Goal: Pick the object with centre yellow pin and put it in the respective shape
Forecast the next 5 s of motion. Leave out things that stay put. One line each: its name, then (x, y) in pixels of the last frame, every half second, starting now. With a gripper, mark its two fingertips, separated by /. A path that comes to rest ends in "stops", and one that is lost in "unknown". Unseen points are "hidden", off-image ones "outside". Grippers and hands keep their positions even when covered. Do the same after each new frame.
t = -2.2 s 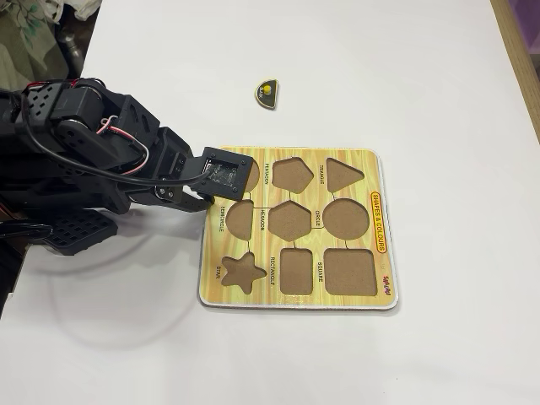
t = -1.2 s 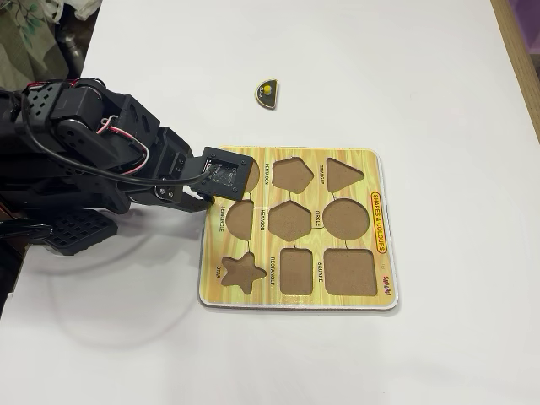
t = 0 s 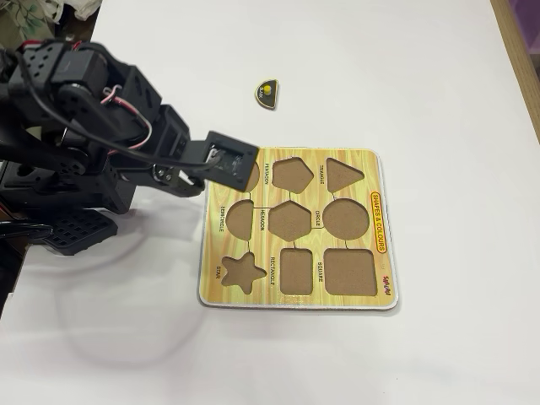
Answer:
gripper: (201, 193)/(201, 193) (202, 172)/(202, 172) (223, 134)/(223, 134) (223, 88)/(223, 88) (237, 83)/(237, 83) (243, 74)/(247, 80) (239, 79)/(250, 94) (239, 60)/(253, 74) (240, 58)/(254, 71) (253, 74)/(266, 88) (255, 72)/(269, 85)

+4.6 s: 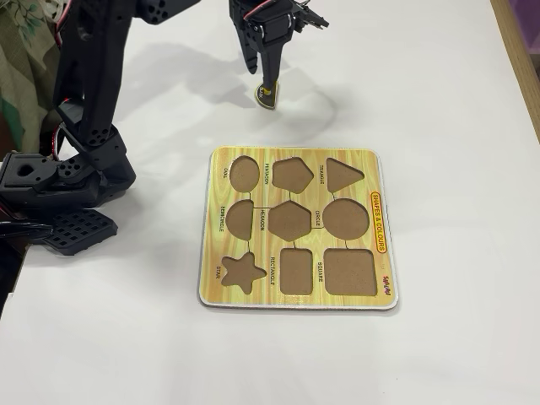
black semicircle piece with yellow pin: (267, 94) (267, 94) (267, 94) (267, 94) (270, 95) (271, 96) (271, 95) (274, 96) (281, 100) (289, 105) (279, 112)
gripper: (253, 78)/(266, 93) (256, 71)/(269, 85) (256, 83)/(269, 97) (254, 88)/(268, 101) (256, 93)/(269, 107) (262, 97)/(265, 101) (262, 97)/(265, 101) (266, 94)/(270, 99) (266, 94)/(269, 97) (277, 103)/(280, 106) (279, 114)/(282, 118)

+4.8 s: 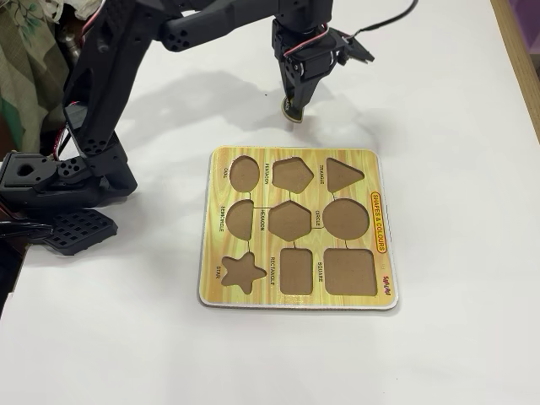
black semicircle piece with yellow pin: (294, 107) (258, 119) (226, 132) (207, 145) (210, 162) (229, 181) (241, 203) (239, 214) (240, 219) stops
gripper: (289, 106)/(291, 109) (263, 118)/(266, 122) (215, 129)/(217, 133) (191, 138)/(193, 142) (196, 162)/(198, 167) (223, 175)/(224, 180) (233, 203)/(235, 208) (230, 211)/(233, 215) (230, 211)/(233, 216) (237, 214)/(240, 219) (236, 213)/(239, 217)

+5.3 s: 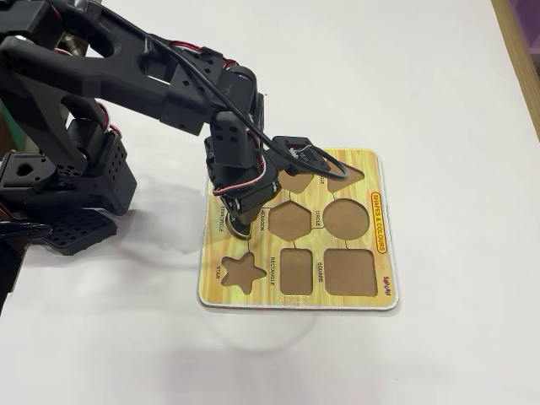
gripper: (236, 211)/(239, 215) (236, 211)/(250, 233) (236, 211)/(254, 240) (256, 196)/(267, 229) (248, 187)/(245, 222) (242, 174)/(232, 211) (235, 172)/(225, 209) (225, 203)/(216, 236) (213, 209)/(203, 242) stops

